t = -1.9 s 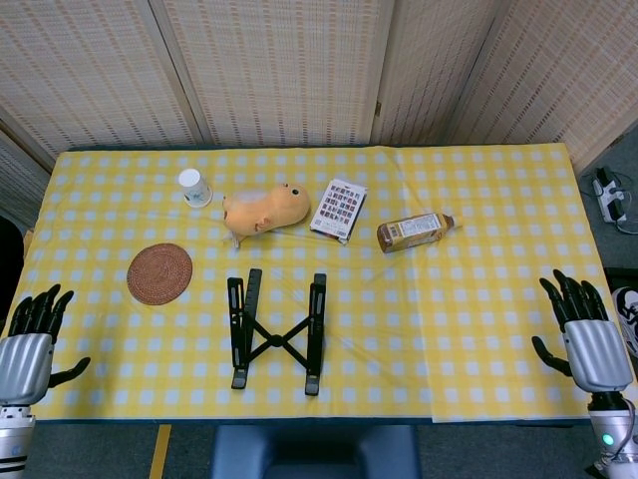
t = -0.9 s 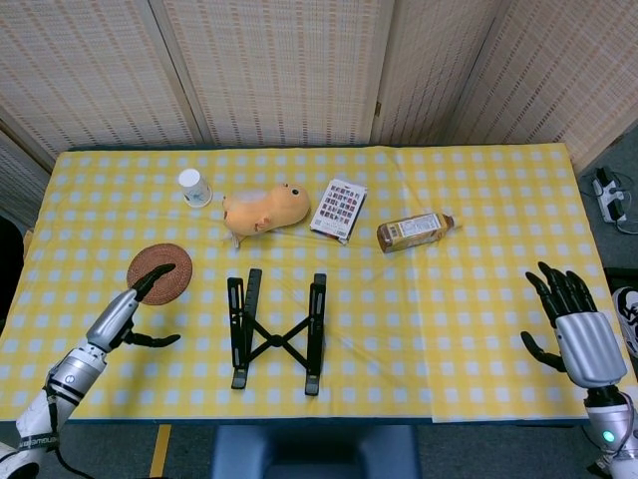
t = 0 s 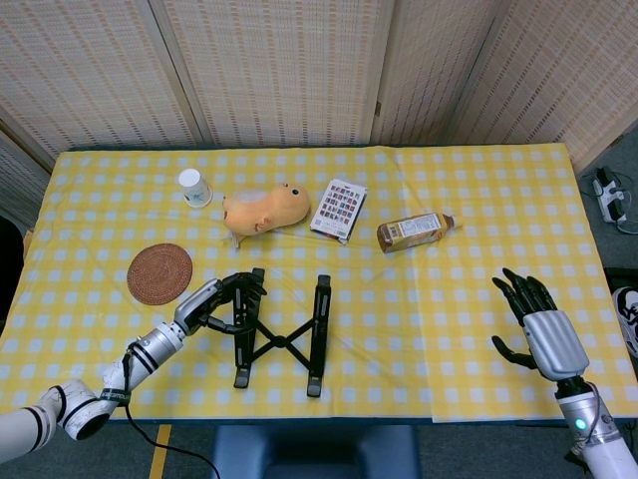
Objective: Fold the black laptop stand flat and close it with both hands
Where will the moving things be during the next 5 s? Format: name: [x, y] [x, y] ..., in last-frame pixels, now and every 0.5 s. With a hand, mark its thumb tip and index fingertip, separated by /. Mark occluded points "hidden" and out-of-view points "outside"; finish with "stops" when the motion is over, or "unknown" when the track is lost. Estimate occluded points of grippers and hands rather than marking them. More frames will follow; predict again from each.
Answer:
left robot hand: [249, 328]/[266, 293] [253, 332]/[260, 304] [233, 354]/[240, 333] [224, 371]/[231, 350] [223, 379]/[227, 359] [222, 384]/[225, 365] [223, 383]/[226, 365] [223, 384]/[226, 365] [223, 385]/[231, 357] [223, 388]/[240, 339] [226, 386]/[241, 338]
right robot hand: [492, 336]/[492, 278] [444, 339]/[439, 280] [367, 356]/[354, 302] [326, 379]/[300, 333] [319, 387]/[291, 348] [318, 391]/[290, 358] [323, 387]/[295, 362] [324, 389]/[296, 366] [325, 394]/[297, 369] [325, 405]/[295, 368] [328, 397]/[299, 353]

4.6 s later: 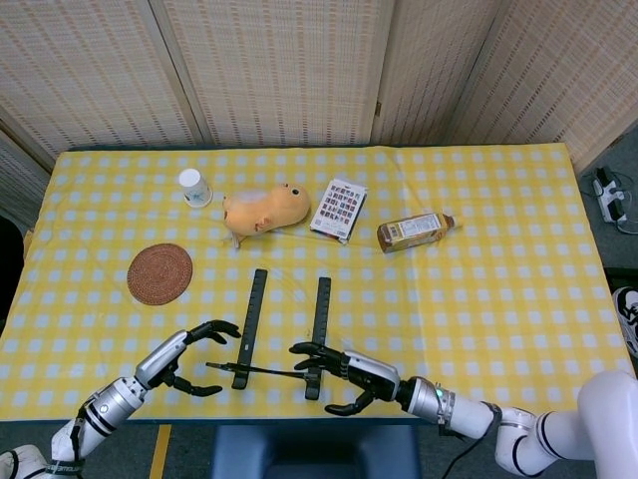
left robot hand: [222, 388]/[240, 336] [226, 385]/[241, 338] [231, 378]/[244, 342] [234, 375]/[244, 345] [234, 373]/[243, 346] [236, 375]/[244, 353] [234, 375]/[243, 354] [219, 368]/[231, 339] [202, 344]/[213, 312] [202, 325]/[213, 291] [218, 314]/[238, 274]
right robot hand: [325, 408]/[294, 367] [328, 395]/[300, 350] [327, 391]/[300, 346] [329, 390]/[302, 345] [331, 390]/[304, 345] [332, 390]/[307, 345] [329, 391]/[306, 339] [315, 385]/[295, 325] [313, 343]/[299, 278] [331, 297]/[330, 235] [347, 326]/[331, 274]

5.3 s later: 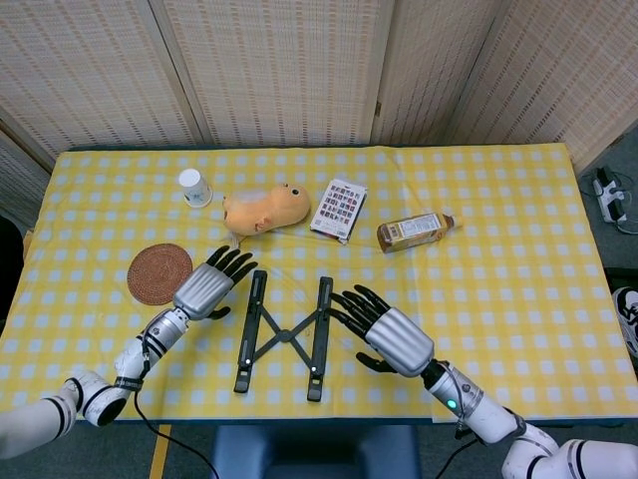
left robot hand: [230, 308]/[257, 263] [235, 306]/[263, 258] [246, 310]/[270, 259] [248, 311]/[272, 260] [248, 312]/[269, 261] [248, 312]/[267, 264] [248, 314]/[267, 265] [250, 315]/[268, 270] [256, 320]/[271, 274] [260, 328]/[274, 279] [247, 322]/[260, 265]
right robot hand: [357, 354]/[327, 310] [348, 361]/[316, 314] [340, 359]/[309, 310] [335, 357]/[304, 311] [328, 356]/[296, 311] [329, 354]/[299, 310] [328, 354]/[298, 310] [320, 353]/[289, 308] [311, 350]/[282, 307] [305, 351]/[276, 311] [310, 358]/[273, 321]

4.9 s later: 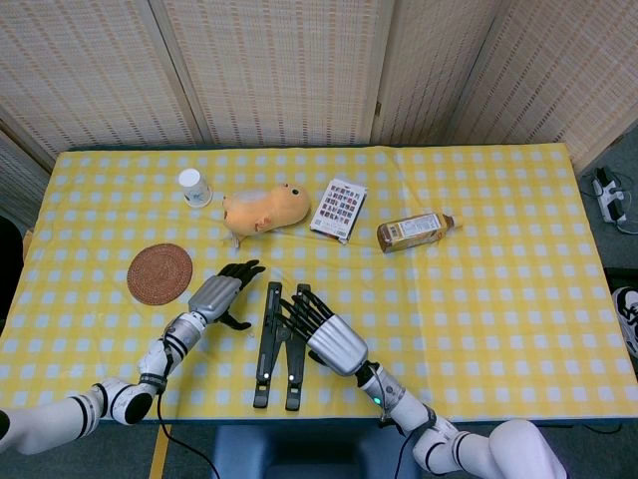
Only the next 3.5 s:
left robot hand: [251, 325]/[265, 268] [232, 310]/[240, 250] [224, 308]/[230, 248] [218, 306]/[222, 246] [217, 306]/[220, 247] [213, 306]/[216, 246] [204, 300]/[205, 239] [170, 285]/[167, 228]
right robot hand: [308, 352]/[275, 314] [317, 379]/[262, 349] [302, 366]/[255, 348] [302, 363]/[249, 350] [301, 360]/[249, 345] [296, 357]/[253, 342] [312, 346]/[263, 323] [366, 313]/[332, 264]

